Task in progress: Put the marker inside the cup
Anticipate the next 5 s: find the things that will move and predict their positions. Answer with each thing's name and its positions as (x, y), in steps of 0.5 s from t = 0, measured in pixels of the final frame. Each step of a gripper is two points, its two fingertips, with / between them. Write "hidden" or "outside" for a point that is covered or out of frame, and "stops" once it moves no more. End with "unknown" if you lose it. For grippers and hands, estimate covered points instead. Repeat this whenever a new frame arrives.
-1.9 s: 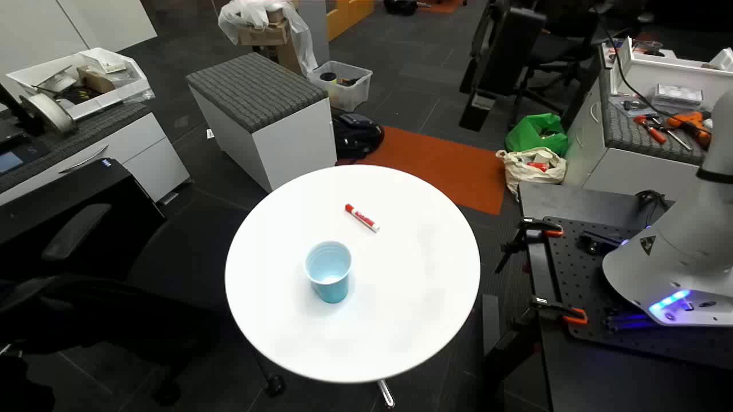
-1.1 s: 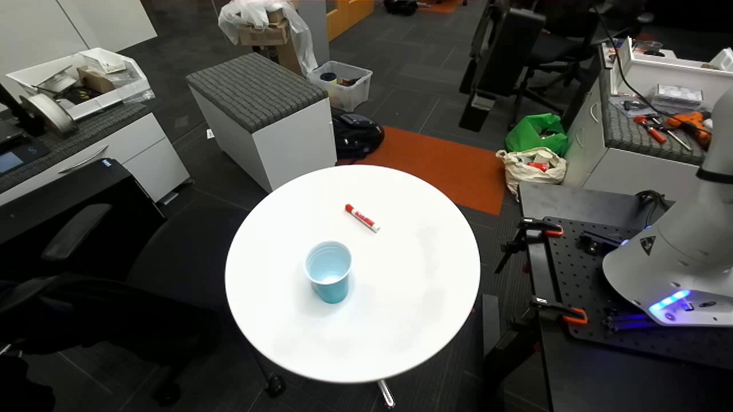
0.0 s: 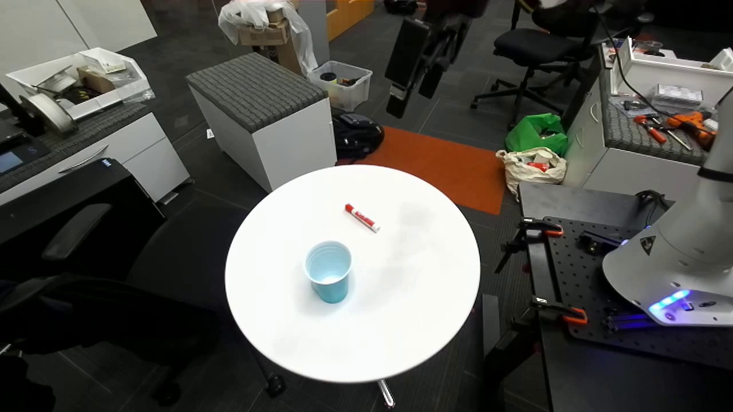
gripper: (421, 96)/(393, 114) (399, 117)/(365, 132) (387, 144)/(354, 160) (388, 159)/(356, 176) (389, 172)/(358, 189) (389, 175)/(359, 193) (388, 179)/(358, 197) (385, 185)/(356, 203) (379, 191)/(352, 211) (380, 194)/(356, 215) (387, 190)/(364, 209)

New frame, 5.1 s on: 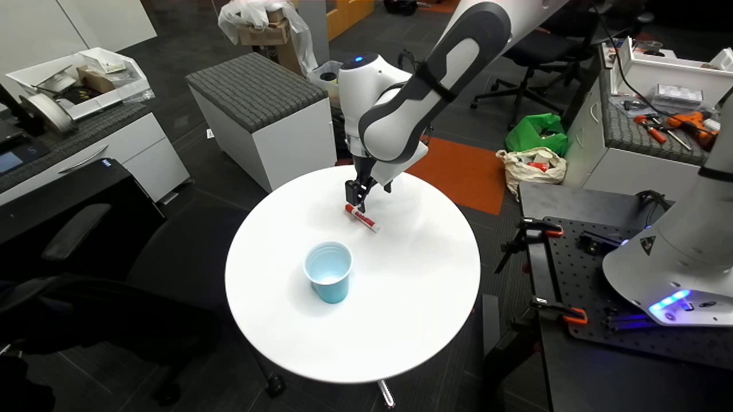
red and white marker: (362, 217) (362, 217) (362, 217) (362, 217) (362, 217) (361, 219) (359, 206) (360, 196) (363, 189) (359, 196) (345, 205)
gripper: (386, 191)/(363, 210) (378, 195)/(355, 214) (374, 200)/(351, 219) (373, 205)/(351, 224) (366, 211)/(352, 223) (359, 215)/(355, 219) (357, 204)/(352, 208) (363, 183)/(357, 186) (363, 171)/(357, 175) (351, 188)/(345, 194) (340, 198)/(334, 204)

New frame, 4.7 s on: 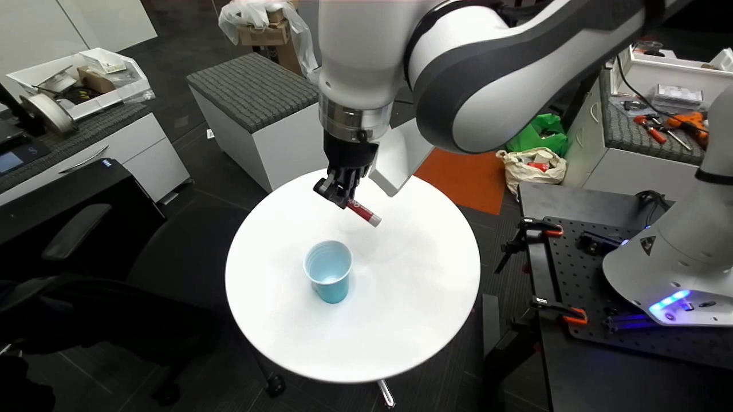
red and white marker: (354, 206) (337, 204) hidden hidden hidden hidden hidden hidden hidden hidden hidden
gripper: (346, 197)/(340, 203) (333, 196)/(327, 203) (321, 196)/(314, 203) (312, 202)/(304, 208) (304, 205)/(297, 211) (299, 220)/(292, 226) (301, 237)/(294, 243) (301, 246)/(294, 252) (306, 239)/(296, 246) (319, 232)/(287, 253) (325, 218)/(285, 241)

